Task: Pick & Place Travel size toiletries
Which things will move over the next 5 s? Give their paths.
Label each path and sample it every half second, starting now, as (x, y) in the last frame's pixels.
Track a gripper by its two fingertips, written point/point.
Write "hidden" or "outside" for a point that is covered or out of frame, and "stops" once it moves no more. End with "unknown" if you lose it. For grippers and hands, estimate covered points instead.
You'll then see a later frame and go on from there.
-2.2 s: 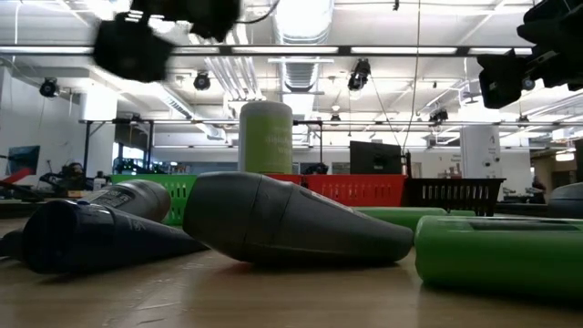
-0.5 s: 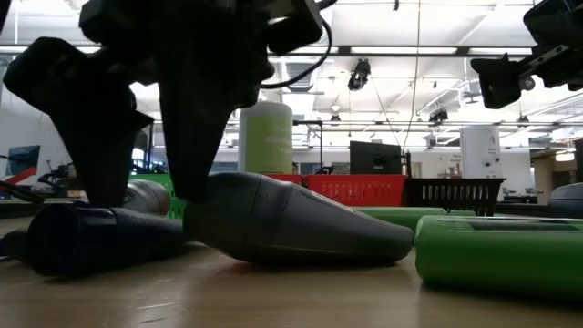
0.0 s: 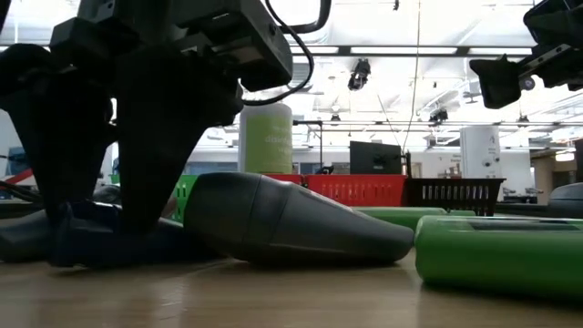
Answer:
dark blue tube: (128, 237) (127, 237) (126, 237) (131, 227) (156, 181) (197, 131) (270, 111) (266, 145) hidden hidden hidden
robot's left gripper: (69, 229)/(139, 228) (103, 232)/(160, 229) (75, 245)/(109, 248) (77, 245)/(95, 248) (105, 244)/(115, 246) (160, 130)/(178, 118) (254, 120)/(275, 111) (246, 164)/(266, 158) (241, 177)/(273, 168) (223, 112)/(257, 97) (160, 91)/(199, 68)
robot's right gripper: (528, 26)/(470, 66) (523, 29)/(473, 64) (520, 32)/(476, 63) (516, 35)/(479, 61) (516, 35)/(478, 61) (520, 31)/(475, 63) (524, 29)/(473, 65) (529, 26)/(470, 67) (525, 29)/(472, 65) (521, 31)/(475, 63) (517, 34)/(478, 61)

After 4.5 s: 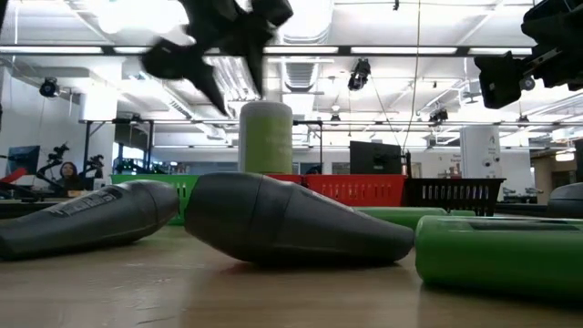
robot's left gripper: (223, 112)/(257, 97) (160, 91)/(199, 68) (159, 89)/(195, 66) (35, 82)/(97, 57) outside (11, 158)/(99, 133) (110, 172)/(159, 165) (110, 177)/(160, 170) (118, 177)/(166, 171) (116, 178)/(164, 172) (116, 177)/(161, 171)
robot's right gripper: (521, 31)/(475, 63) (517, 34)/(478, 61) (515, 35)/(479, 60) (519, 32)/(476, 62) (523, 29)/(473, 64) (528, 26)/(470, 67) (526, 28)/(472, 66) (521, 31)/(474, 64) (517, 37)/(476, 55) (459, 10)/(447, 45) (449, 5)/(450, 48)

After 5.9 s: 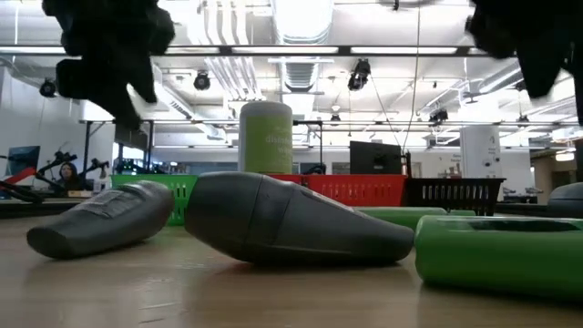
gray shampoo bottle: (578, 204) (578, 204) (578, 204) (578, 204) (555, 159) (454, 73) (337, 41) (296, 33) (254, 24) (242, 27) (235, 38)
robot's left gripper: (137, 124)/(154, 101) (132, 108)/(146, 79) (128, 113)/(143, 85) (129, 114)/(145, 85) (129, 113)/(146, 85) (177, 71)/(187, 31) (231, 6)/(236, 1) (249, 35)/(265, 26) (252, 39)/(268, 22) (253, 35)/(264, 25) (246, 48)/(255, 43)
robot's right gripper: (539, 108)/outside (581, 193)/outside outside outside outside (390, 45)/(410, 72) (322, 41)/(331, 65) (289, 26)/(296, 50) (263, 15)/(270, 41) (263, 19)/(270, 45) (277, 23)/(293, 58)

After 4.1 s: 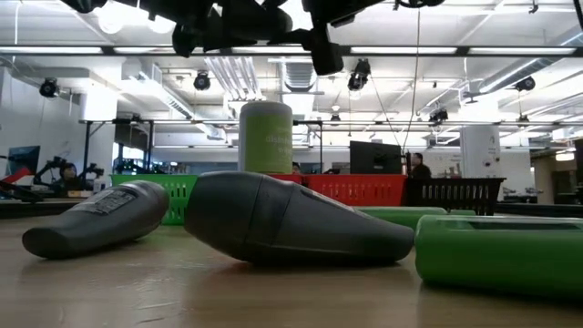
gray shampoo bottle: (99, 219) (99, 219) (99, 219) (99, 219) (99, 219) (99, 219) (99, 219) (99, 219) (99, 219) (94, 219) (101, 198)
gray shampoo bottle: (246, 23) (241, 28) (226, 48) (178, 95) (159, 164) (155, 194) stops
robot's left gripper: (252, 38)/(268, 22) (253, 35)/(262, 26) (243, 50)/(252, 45) (175, 113)/(190, 104) (151, 160)/(168, 156) (144, 170)/(171, 162) (134, 138)/(156, 115) (96, 160)/(133, 130) (92, 164)/(137, 151) (100, 208)/(150, 203) (107, 219)/(151, 216)
robot's right gripper: (262, 15)/(269, 42) (262, 17)/(269, 45) (289, 30)/(309, 66) (331, 21)/(358, 59) (332, 28)/(361, 64) (332, 29)/(361, 66) (335, 36)/(366, 71) (363, 49)/(399, 78) (386, 46)/(418, 72) (400, 48)/(430, 74) (403, 51)/(433, 77)

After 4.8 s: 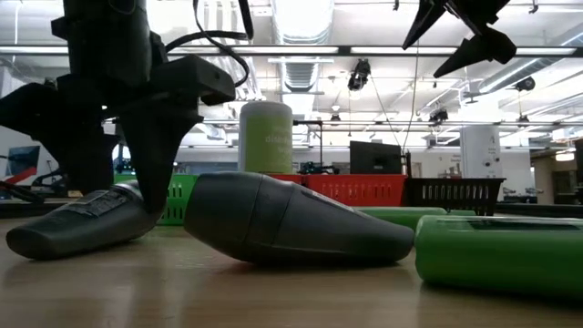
gray shampoo bottle: (89, 220) (119, 165) (148, 111) (158, 138) (168, 165) (169, 170) stops
robot's left gripper: (108, 211)/(155, 207) (114, 193)/(150, 188) (153, 116)/(179, 112) (179, 159)/(202, 157) (176, 156)/(206, 150) (216, 83)/(232, 53) (224, 90)/(214, 58) (236, 97)/(224, 46) (282, 111)/(280, 71) (290, 166)/(289, 146) (280, 178)/(285, 162)
robot's right gripper: (404, 51)/(434, 77) (403, 52)/(433, 78) (401, 55)/(432, 79) (401, 55)/(432, 79) (401, 55)/(432, 79) (402, 56)/(433, 80) (406, 59)/(438, 88) (421, 67)/(455, 97) (435, 60)/(461, 91) (453, 58)/(477, 88) (455, 65)/(479, 93)

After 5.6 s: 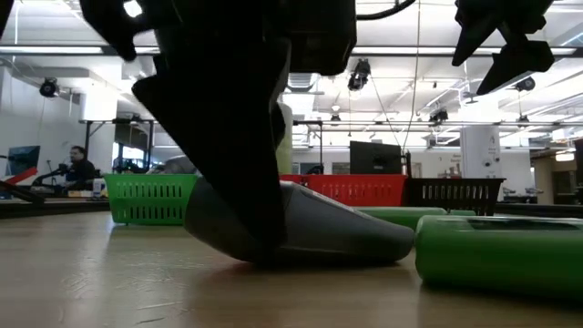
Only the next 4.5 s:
gray shampoo bottle: (169, 170) (169, 170) (169, 170) (169, 170) (165, 171) (159, 171) stops
gray shampoo bottle: (293, 220) (315, 188) (246, 103) (193, 102) (188, 142) (183, 156) (187, 160) (191, 165) stops
robot's left gripper: (273, 224)/(271, 231) (286, 216)/(288, 223) (237, 108)/(252, 100) (187, 118)/(214, 110) (163, 153)/(192, 147) (167, 160)/(198, 154) (184, 116)/(216, 102) outside (57, 86)/outside (84, 67)/outside
robot's right gripper: (456, 67)/(480, 95) (456, 67)/(480, 95) (455, 68)/(479, 95) (450, 69)/(475, 94) (449, 69)/(475, 94) (448, 69)/(475, 94) (448, 70)/(475, 94) (448, 69)/(475, 94) (451, 67)/(479, 94) (464, 57)/(488, 97)

